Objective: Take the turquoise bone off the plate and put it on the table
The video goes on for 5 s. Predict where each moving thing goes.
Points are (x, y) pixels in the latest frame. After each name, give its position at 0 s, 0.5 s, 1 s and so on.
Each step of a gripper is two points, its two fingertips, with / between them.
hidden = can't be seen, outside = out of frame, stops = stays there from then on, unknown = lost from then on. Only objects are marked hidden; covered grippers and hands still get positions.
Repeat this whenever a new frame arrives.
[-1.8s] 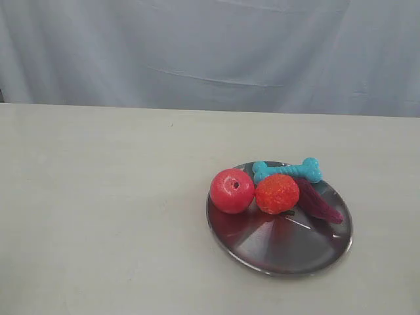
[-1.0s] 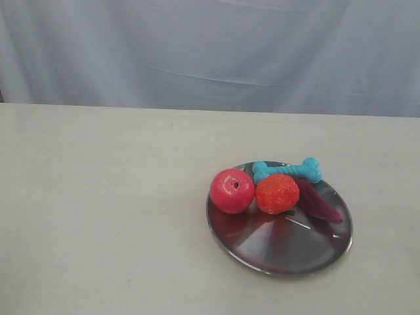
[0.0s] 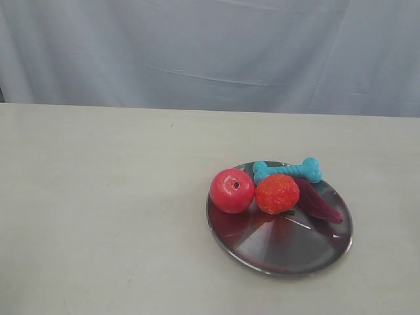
turquoise toy bone: (287, 171) (287, 171) (287, 171) (287, 171) (287, 171) (287, 172) (286, 158) (288, 123) (354, 43) (418, 36) (398, 180)
round metal plate: (280, 218) (280, 218) (280, 218) (280, 218) (280, 218) (279, 218) (275, 217) (269, 214) stops
red toy apple: (232, 191) (232, 191) (232, 191) (232, 191) (232, 191) (232, 191) (229, 188) (226, 184) stops
orange toy fruit: (277, 194) (277, 194) (277, 194) (277, 194) (277, 194) (277, 194) (273, 192) (268, 190) stops
purple toy sweet potato: (316, 202) (316, 202) (316, 202) (316, 202) (316, 202) (316, 202) (313, 202) (308, 203) stops
robot's right gripper: outside (409, 8)/(409, 8) (347, 60)/(347, 60) (307, 140)/(315, 133) (292, 159)/(306, 142) (285, 180)/(295, 162) (282, 178)/(290, 165) (283, 128)/(294, 120) (347, 45)/(367, 39) outside (394, 180)/(413, 183)

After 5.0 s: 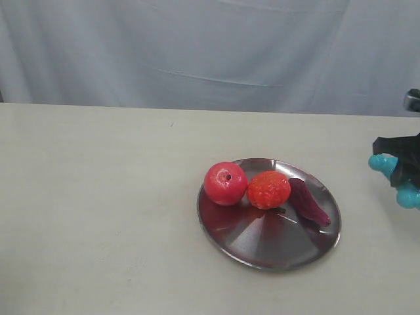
turquoise toy bone: (398, 180) (376, 202) (372, 210) stops
robot's right gripper: (394, 180)/(413, 183) (367, 203)/(385, 205) (366, 213)/(384, 214) (362, 214)/(387, 214) (386, 138)/(415, 138) outside outside outside outside outside outside

